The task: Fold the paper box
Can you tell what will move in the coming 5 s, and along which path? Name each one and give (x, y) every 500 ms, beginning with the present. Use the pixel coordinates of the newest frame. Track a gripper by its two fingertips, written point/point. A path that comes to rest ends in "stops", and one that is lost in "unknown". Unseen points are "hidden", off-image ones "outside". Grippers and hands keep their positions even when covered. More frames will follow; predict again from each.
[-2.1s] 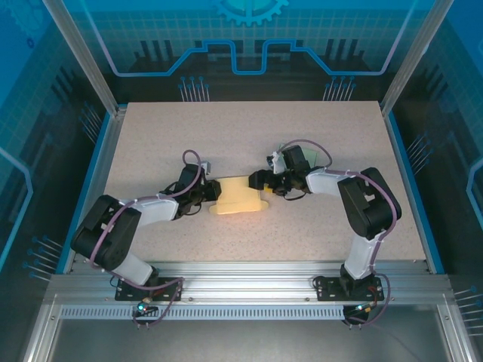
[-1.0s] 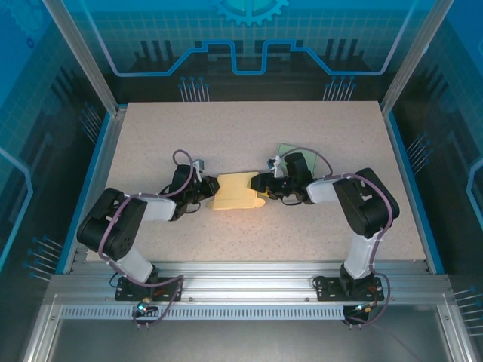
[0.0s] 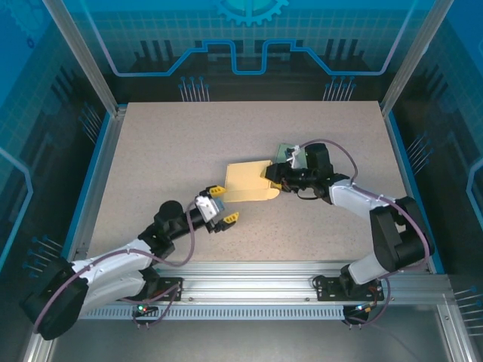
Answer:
yellow paper box: (249, 182) (251, 180) (251, 177) (247, 187) (243, 197) (243, 207) stops
robot's left gripper: (227, 191)/(238, 211) (230, 186)/(240, 206) (241, 176)/(246, 187) (237, 184)/(239, 191) (229, 198)/(231, 206) (238, 202)/(239, 213) (234, 200)/(237, 219) (222, 189)/(231, 206) (213, 190)/(226, 200) stops
robot's right gripper: (262, 175)/(267, 180) (265, 173)/(270, 178) (266, 172)/(271, 178) (272, 169)/(281, 177) (291, 175)/(305, 180) (280, 191)/(297, 190) (260, 198)/(280, 193) (257, 196)/(278, 191) (256, 197)/(277, 191) (256, 197)/(277, 190) (257, 187)/(273, 181)

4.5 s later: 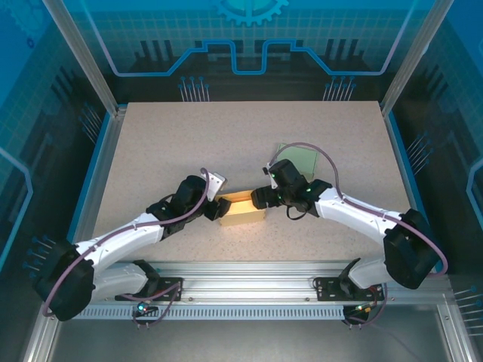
robot's left gripper: (214, 192)/(228, 201) (214, 193)/(228, 201) (215, 193)/(229, 202) (216, 194)/(230, 203) (218, 193)/(232, 202) (218, 192)/(232, 201) (210, 190)/(225, 198) (206, 194)/(220, 201) (208, 199)/(220, 205) (206, 200)/(218, 205) (212, 202)/(216, 204)
robot's right gripper: (256, 197)/(277, 190) (257, 188)/(273, 181) (262, 193)/(271, 190) (262, 196)/(264, 195) stops

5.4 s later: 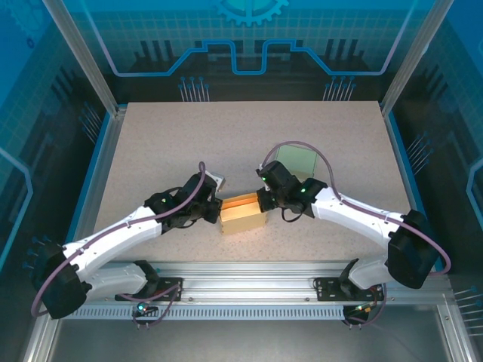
robot's left gripper: (217, 204)/(219, 205) (218, 206)/(219, 206) (222, 200)/(223, 200) (225, 198)/(226, 198) (225, 199)/(232, 200) (216, 202)/(241, 207) (218, 206)/(240, 212) (220, 202)/(241, 207) stops

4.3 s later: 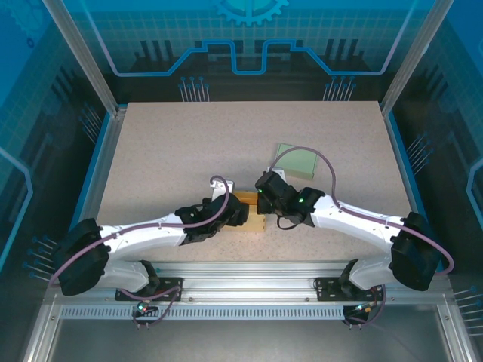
yellow paper box: (244, 212) (243, 216) (243, 219) (243, 222) (244, 223) (245, 223) (248, 216) (250, 211) (249, 211) stops
robot's left gripper: (219, 203)/(242, 207) (218, 202)/(242, 205) (212, 204)/(238, 207) (202, 202)/(224, 206) (200, 202)/(219, 212) (215, 205)/(222, 210) (223, 195)/(226, 198) (223, 195)/(228, 197) (224, 193)/(226, 194) (217, 196)/(227, 198) (218, 200)/(220, 200)
robot's right gripper: (264, 199)/(264, 199) (264, 204)/(265, 204) (266, 203)/(267, 203) (267, 207)/(268, 207) (267, 208)/(268, 208) (267, 208)/(268, 207) (270, 200)/(270, 200) (271, 198)/(271, 198) (271, 198)/(272, 198) (269, 199)/(271, 199) (266, 201)/(271, 200)

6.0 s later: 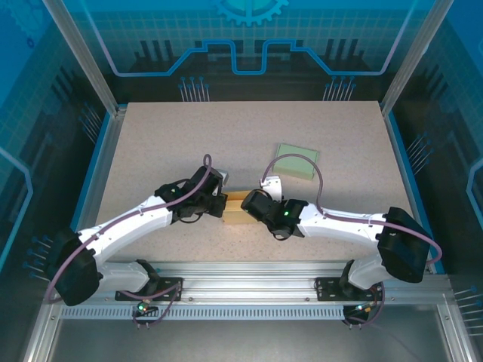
robot's left gripper: (221, 202)/(222, 203) (222, 204)/(223, 204) (220, 205)/(229, 207) (213, 194)/(224, 198) (217, 197)/(221, 199) (222, 198)/(222, 198) stops

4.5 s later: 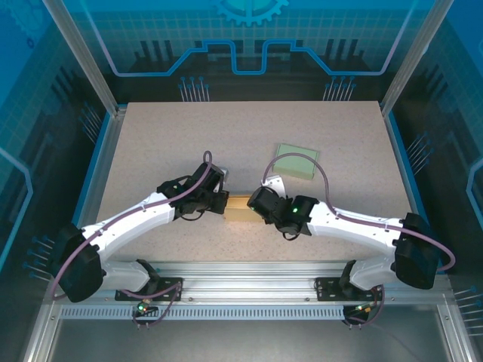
robot's right gripper: (270, 204)/(279, 202) (273, 202)/(281, 201) (276, 201)/(278, 201) (274, 198)/(274, 197) (279, 202)/(287, 200) (274, 200)/(281, 197) (273, 199)/(277, 197) (272, 195)/(273, 195) (271, 190)/(271, 190) (274, 197)/(274, 197) (273, 197)/(274, 197)

